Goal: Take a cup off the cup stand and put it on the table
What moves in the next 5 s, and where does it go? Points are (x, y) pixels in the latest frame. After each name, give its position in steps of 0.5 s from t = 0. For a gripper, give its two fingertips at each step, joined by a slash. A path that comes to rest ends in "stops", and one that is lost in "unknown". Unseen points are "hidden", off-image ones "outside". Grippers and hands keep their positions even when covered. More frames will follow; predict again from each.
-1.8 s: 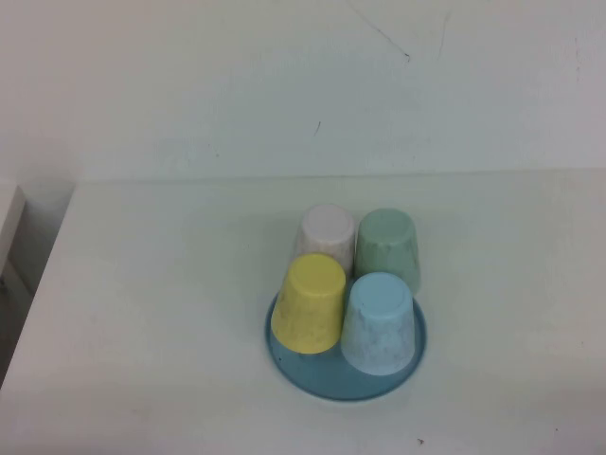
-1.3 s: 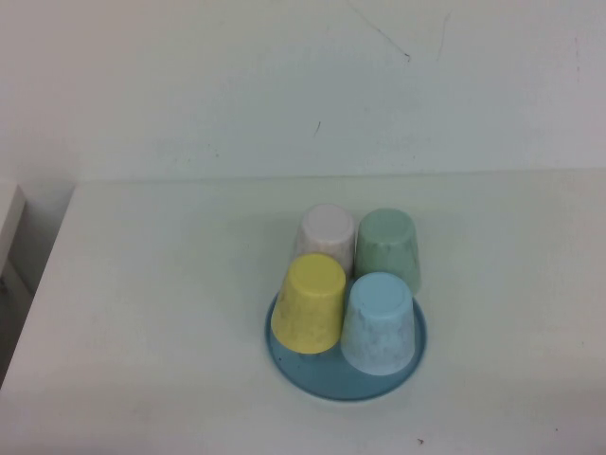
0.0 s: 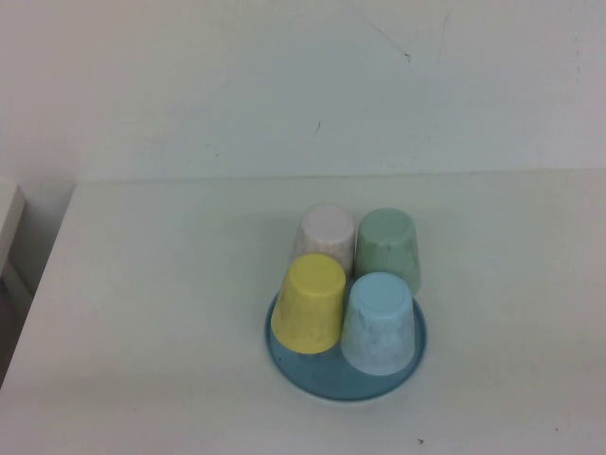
yellow cup: (309, 304) (309, 304) (309, 304) (309, 304) (309, 304) (309, 304) (309, 304) (304, 304) (371, 241) (456, 163) (595, 43)
robot's left gripper: outside outside outside (78, 277)/(78, 277) (266, 260)/(266, 260) (300, 250)/(334, 265) (295, 254)/(353, 275) (291, 269)/(339, 290) (288, 249)/(338, 271) (415, 107)/(487, 115) (587, 1)/outside

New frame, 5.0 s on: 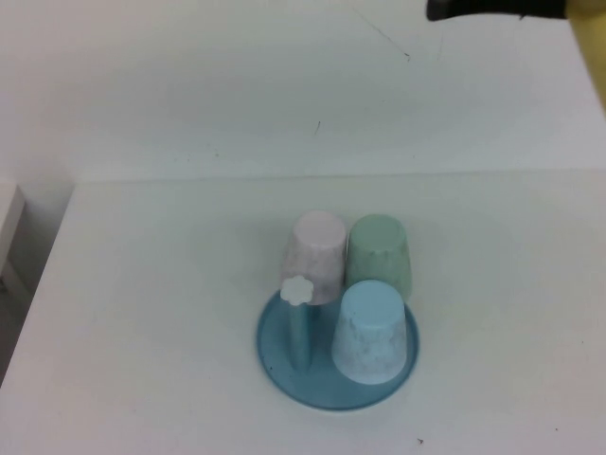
yellow cup: (595, 43) hidden hidden hidden (594, 334) (569, 331) (544, 327) (531, 329) stops
robot's left gripper: (587, 1)/outside outside outside (449, 111)/(450, 112) (249, 292)/(249, 293) (229, 413)/(229, 414) (227, 407)/(227, 407) (150, 314)/(150, 314) (19, 258)/(20, 259) (34, 308)/(34, 309) (48, 335)/(48, 335)
robot's right gripper: outside outside outside outside outside (547, 329)/(548, 327) (530, 351)/(535, 335) (532, 291)/(540, 270) (584, 144)/(585, 143) outside outside

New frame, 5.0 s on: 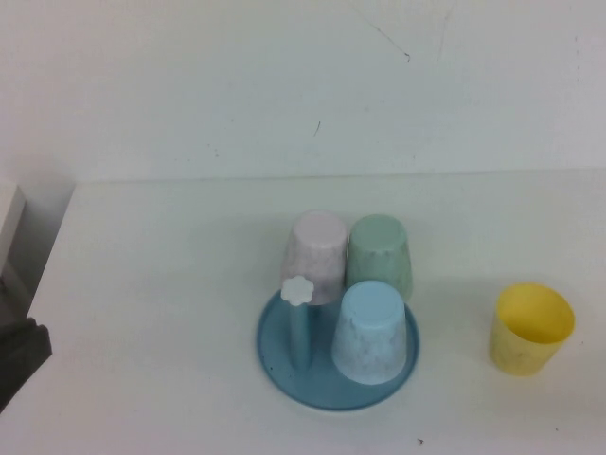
robot's left gripper: (48, 335)/(48, 335) outside outside outside outside outside outside stops

